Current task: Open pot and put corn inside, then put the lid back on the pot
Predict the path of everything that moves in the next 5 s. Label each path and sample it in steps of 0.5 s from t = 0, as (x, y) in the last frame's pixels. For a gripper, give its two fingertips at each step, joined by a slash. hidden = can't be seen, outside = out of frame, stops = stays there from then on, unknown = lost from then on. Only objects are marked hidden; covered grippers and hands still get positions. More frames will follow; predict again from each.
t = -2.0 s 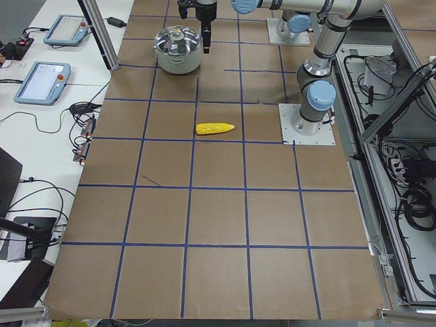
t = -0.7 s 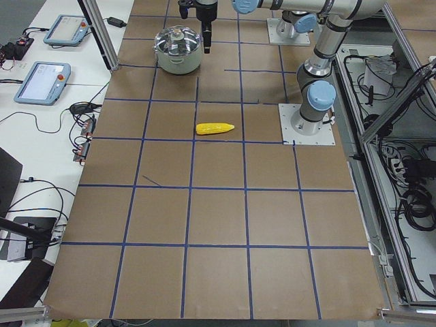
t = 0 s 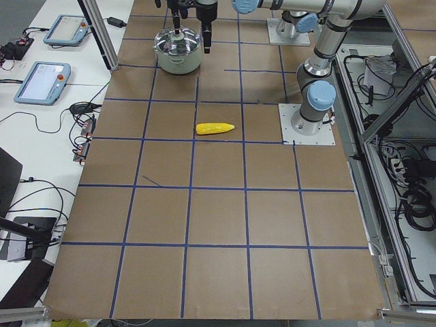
robot's right gripper: (179, 35)/(178, 26) (177, 38)/(175, 29) (176, 39)/(175, 31) (176, 38)/(175, 32) (173, 28)/(173, 27) (173, 28)/(173, 27) (177, 35)/(176, 29) stops

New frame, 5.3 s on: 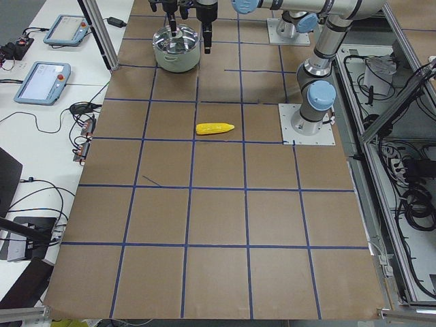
glass pot lid: (176, 38) (175, 38) (175, 37) (173, 31) (170, 22) (165, 8) (162, 1) (162, 0) (161, 0) hidden hidden
yellow corn cob: (214, 128) (214, 128) (214, 128) (214, 128) (214, 128) (214, 128) (214, 128) (212, 127) (210, 126) (198, 95) (186, 63)
robot's left gripper: (207, 54)/(207, 40) (208, 54)/(207, 40) (208, 54)/(207, 40) (209, 53)/(208, 40) (204, 76)/(204, 61) (203, 114)/(204, 99) (205, 132)/(206, 117) (206, 131)/(207, 124) (197, 120)/(198, 116) (182, 85)/(183, 82) (172, 46)/(173, 43)
robot's right gripper: (176, 37)/(174, 28) (177, 37)/(175, 30) (176, 36)/(175, 31) (173, 30)/(172, 25) (168, 13)/(167, 8) (164, 0)/outside outside stops

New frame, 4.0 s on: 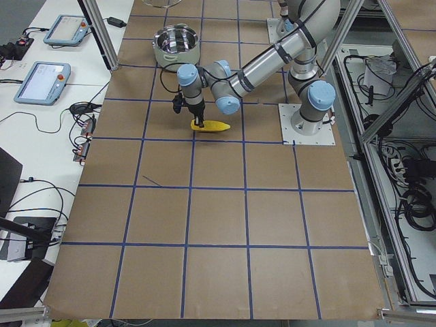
glass pot lid: (161, 0) hidden hidden hidden hidden hidden hidden (173, 27) (173, 28) (173, 30) (174, 33)
yellow corn cob: (210, 126) (198, 94) (186, 62) (175, 34) (175, 39) (176, 45) stops
robot's left gripper: (197, 119)/(197, 115) (182, 84)/(182, 80) (172, 45)/(172, 42) (168, 33)/(168, 30) (166, 42)/(167, 34) (164, 40)/(167, 28) (172, 47)/(176, 35) (191, 50)/(194, 37) (200, 46)/(203, 33) (199, 48)/(201, 35) (200, 51)/(201, 37)
robot's right gripper: outside outside outside outside outside outside (165, 8)/(164, 3) (172, 23)/(171, 18) (174, 26)/(174, 21) (174, 29)/(174, 24) (176, 32)/(176, 26)

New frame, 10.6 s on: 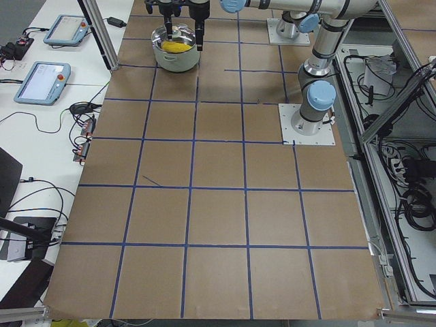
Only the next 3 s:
robot's right gripper: (172, 40)/(171, 30) (174, 41)/(172, 30) (169, 34)/(167, 23) (168, 15)/(167, 5) outside outside outside

